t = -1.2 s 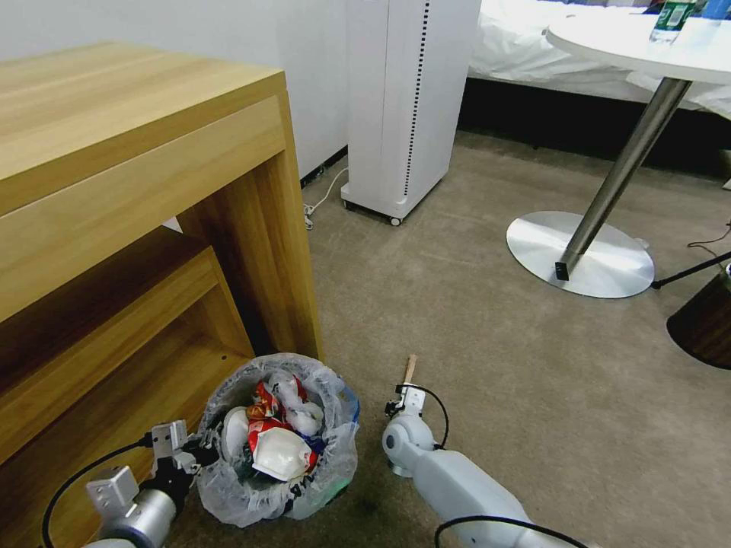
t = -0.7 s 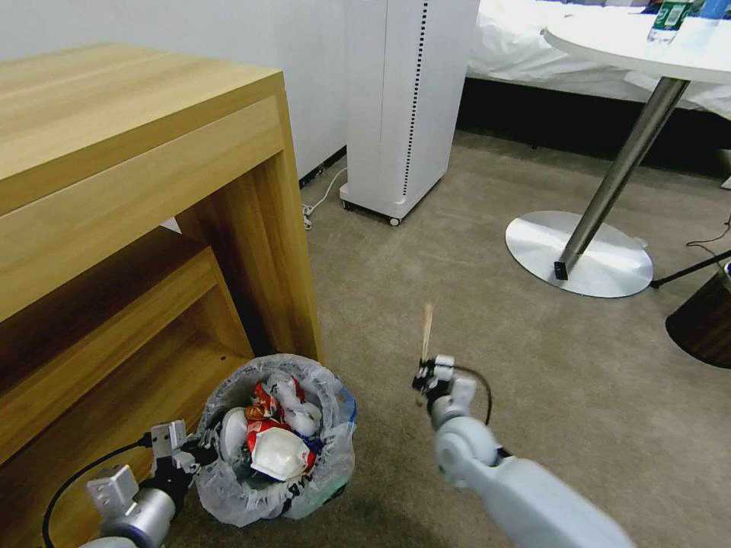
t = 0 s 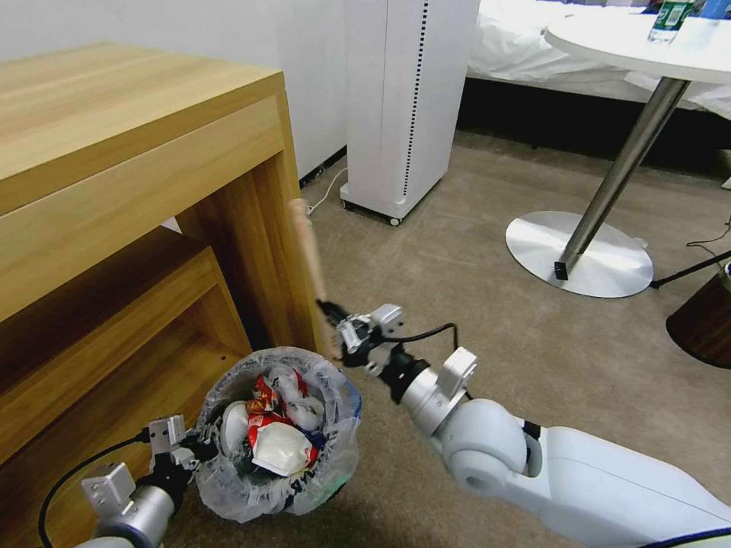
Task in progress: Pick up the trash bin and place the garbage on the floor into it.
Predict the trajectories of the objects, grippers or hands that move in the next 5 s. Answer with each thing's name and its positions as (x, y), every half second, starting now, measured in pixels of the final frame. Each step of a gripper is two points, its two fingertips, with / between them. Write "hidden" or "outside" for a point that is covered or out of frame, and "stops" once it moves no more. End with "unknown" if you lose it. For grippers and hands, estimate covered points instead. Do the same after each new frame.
trash bin with plastic liner: (279, 434) (278, 434) (278, 433) (275, 434) (275, 433) (274, 435) (273, 440) (270, 445) (267, 455) (267, 466) (270, 458)
long tan stick-shaped wrapper: (315, 282) (280, 339) (272, 372) (274, 385) (267, 392) (257, 402) (252, 409) (251, 412) (249, 421) (251, 430) (256, 423)
robot's left gripper: (222, 409)/(223, 409) (221, 409)/(221, 409) (220, 408)/(221, 408) (220, 406)/(220, 405) (221, 404)/(222, 404) (219, 408)/(219, 408) (220, 413)/(221, 413) (217, 415)/(217, 415) (210, 423)/(211, 423) (218, 437)/(219, 436) (228, 425)/(229, 425)
robot's right gripper: (314, 304)/(314, 305) (281, 359)/(281, 359) (278, 378)/(277, 378) (286, 403)/(285, 404) (289, 397)/(276, 413) (301, 375)/(266, 417) (302, 360)/(261, 407) (337, 287)/(291, 326) (450, 228)/(401, 241) (525, 255)/(471, 263) (556, 263)/(497, 272)

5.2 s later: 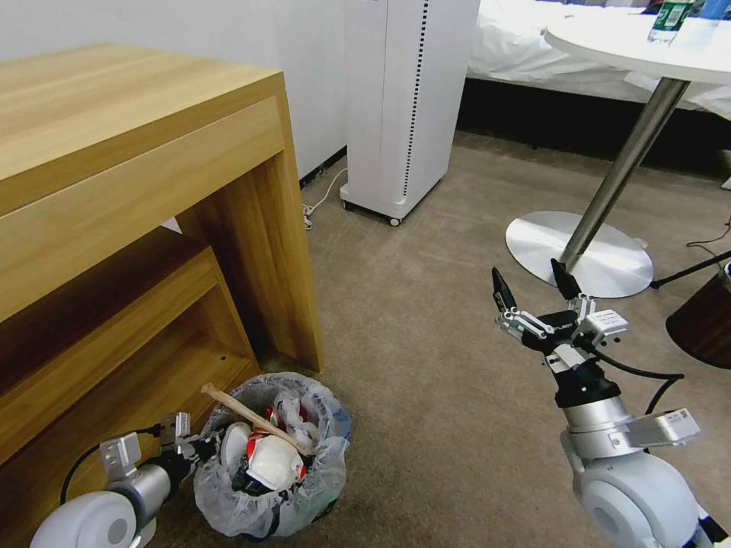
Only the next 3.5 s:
robot's left gripper: (228, 427)/(228, 427) (229, 429)/(233, 428) (215, 429)/(239, 422) (179, 424)/(227, 414) (177, 391)/(232, 390) (169, 366)/(226, 368) (175, 364)/(227, 366) (172, 361)/(223, 363)
robot's right gripper: (556, 263)/(498, 272) (553, 267)/(496, 275) (553, 267)/(495, 276) (548, 262)/(490, 271) (589, 255)/(527, 259) (671, 283)/(599, 275) (646, 337)/(581, 322) (616, 345)/(557, 331)

